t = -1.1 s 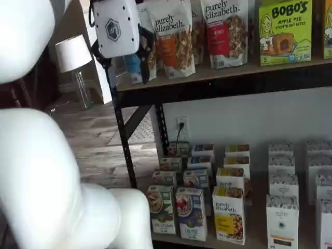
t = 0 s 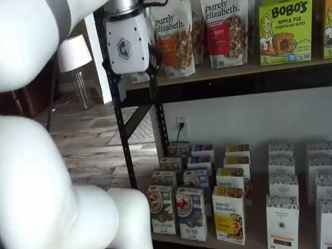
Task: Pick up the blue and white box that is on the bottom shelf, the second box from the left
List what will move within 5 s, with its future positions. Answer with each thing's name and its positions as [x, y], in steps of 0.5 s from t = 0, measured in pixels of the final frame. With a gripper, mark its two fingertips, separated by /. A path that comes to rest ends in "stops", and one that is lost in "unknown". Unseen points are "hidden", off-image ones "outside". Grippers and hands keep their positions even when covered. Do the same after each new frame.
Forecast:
gripper: [124, 96]/[153, 94] [133, 116]/[161, 115] [138, 138]/[164, 138] [143, 151]/[168, 152] [149, 163]/[172, 164] [152, 171]/[174, 173] [156, 177]/[177, 177] [159, 180]/[180, 180] [160, 184]/[181, 184] [163, 190]/[183, 191] [169, 191]/[189, 192]

